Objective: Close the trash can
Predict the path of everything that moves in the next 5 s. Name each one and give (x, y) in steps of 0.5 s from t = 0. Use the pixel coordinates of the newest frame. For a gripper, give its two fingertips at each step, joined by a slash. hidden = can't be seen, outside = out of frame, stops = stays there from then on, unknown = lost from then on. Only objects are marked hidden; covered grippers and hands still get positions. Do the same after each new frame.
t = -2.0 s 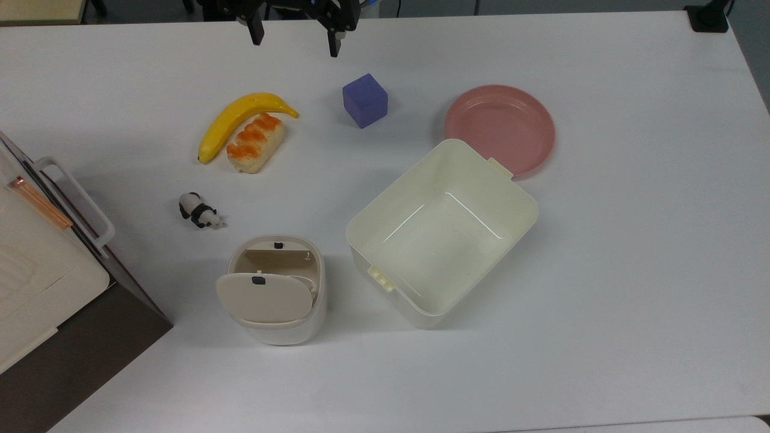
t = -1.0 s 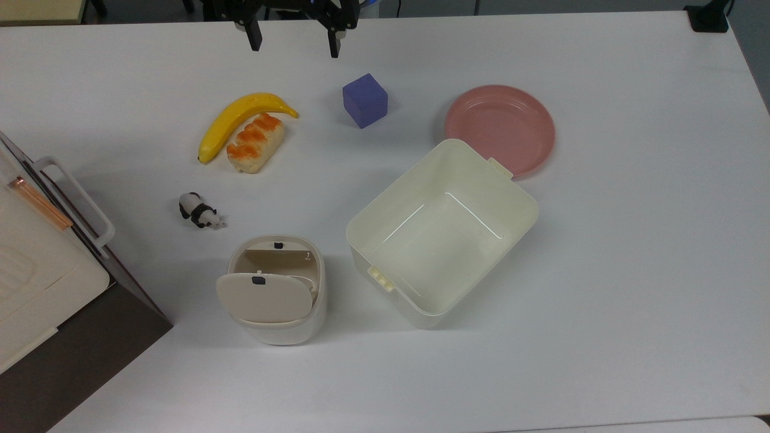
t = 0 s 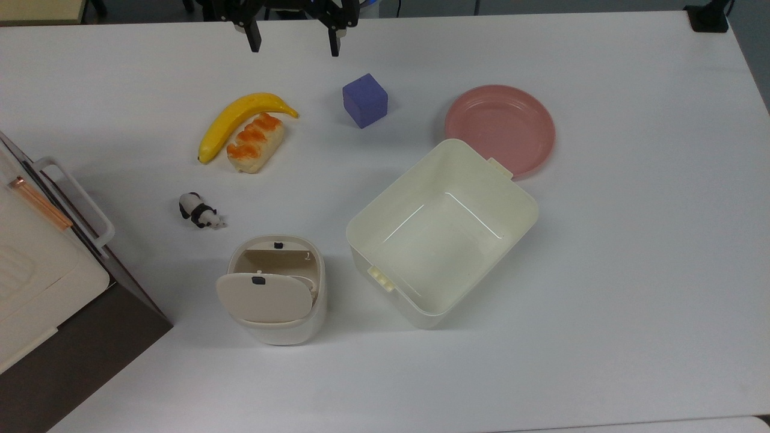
gripper: (261, 48)/(333, 52) (261, 48)/(333, 52) (276, 64)/(316, 66) (277, 142)/(277, 142) (244, 218)/(245, 218) (226, 281)/(227, 281) (231, 285)/(232, 285) (240, 274)/(240, 274) (260, 247)/(260, 247) (268, 242)/(269, 242) (271, 240)/(271, 241)

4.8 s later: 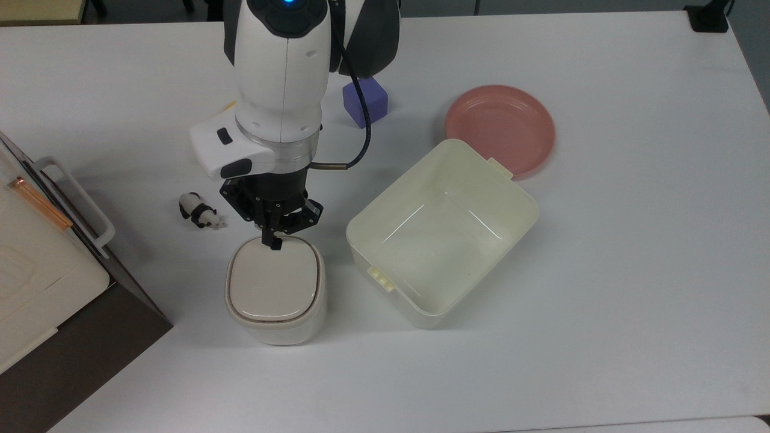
gripper: (270, 241)/(271, 241) (270, 240)/(270, 240) (270, 240)/(270, 240) (266, 239)/(267, 239) (257, 231)/(257, 231) (255, 254)/(255, 254) (249, 268)/(250, 268) (256, 300)/(256, 300) (251, 289)/(251, 289) (247, 273)/(248, 273) (248, 269)/(248, 269)

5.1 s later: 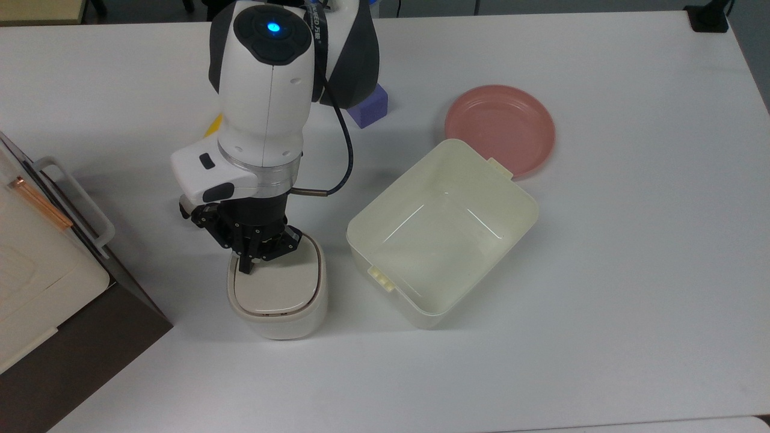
gripper: (248, 268)/(248, 269) (253, 259)/(254, 259) (254, 258)/(254, 258) (260, 254)/(261, 254) (276, 253)/(277, 253) (275, 251)/(276, 251) (275, 247)/(276, 247) (275, 246)/(275, 246) (267, 237)/(268, 237) (278, 139)/(278, 139) (291, 65)/(315, 66)

